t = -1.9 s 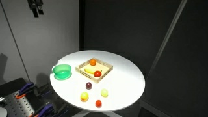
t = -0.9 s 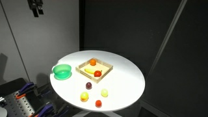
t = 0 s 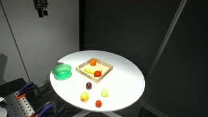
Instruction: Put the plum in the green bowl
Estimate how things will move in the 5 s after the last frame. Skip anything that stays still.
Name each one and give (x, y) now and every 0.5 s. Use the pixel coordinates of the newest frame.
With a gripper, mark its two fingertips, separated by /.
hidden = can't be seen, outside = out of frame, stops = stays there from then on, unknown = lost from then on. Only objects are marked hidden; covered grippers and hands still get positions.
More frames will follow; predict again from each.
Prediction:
gripper: (46, 15)/(42, 17) (54, 18)/(49, 18) (60, 23)/(54, 21) (67, 29)/(59, 26) (75, 36)/(67, 33) (76, 37)/(68, 34) (76, 37)/(68, 34) (80, 39)/(72, 36) (84, 46)/(77, 42) (89, 53)/(82, 49) (91, 62)/(84, 57)

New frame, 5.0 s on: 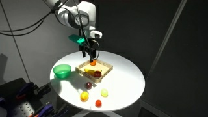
gripper: (91, 62)/(84, 57) (94, 66)/(86, 62) (95, 67)/(87, 62) (95, 67)/(87, 63) (94, 70)/(85, 65) (93, 74)/(85, 70) (92, 78)/(84, 74) (92, 81)/(84, 77) (93, 83)/(84, 79) (94, 85)/(85, 81) (94, 86)/(85, 82)

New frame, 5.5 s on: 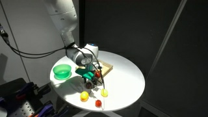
dark purple plum: (89, 86) (90, 86) (91, 84) (90, 79) (89, 72) (85, 66) (82, 64) (78, 64) (75, 63) stops
gripper: (94, 87)/(85, 83) (92, 87)/(87, 85) (93, 86)/(88, 83) (94, 82)/(88, 79) (92, 73)/(87, 71) (89, 68)/(82, 66) (85, 65)/(78, 64) (81, 65)/(75, 64) (78, 65)/(72, 63) stops

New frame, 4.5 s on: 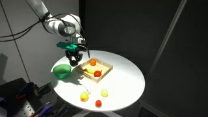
dark purple plum: (74, 63) (73, 63) (73, 63) (72, 62) (69, 61) (66, 62) (64, 62) (63, 62) (63, 64) (63, 69) (62, 72)
gripper: (77, 65)/(71, 63) (77, 65)/(71, 63) (76, 65)/(70, 63) (75, 63)/(69, 62) (73, 62)/(67, 61) (69, 63)/(63, 62) (67, 63)/(61, 62) (66, 63)/(60, 62) (66, 65)/(60, 64) (66, 66)/(60, 65) (68, 65)/(58, 64)

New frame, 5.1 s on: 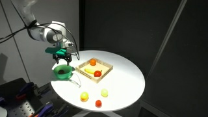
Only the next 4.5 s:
gripper: (68, 65)/(58, 64) (68, 65)/(58, 63) (68, 65)/(58, 63) (69, 64)/(60, 61) (69, 63)/(61, 60) (69, 59)/(61, 55) (67, 54)/(59, 50) (63, 52)/(55, 48) (61, 51)/(52, 47) (61, 50)/(52, 47)

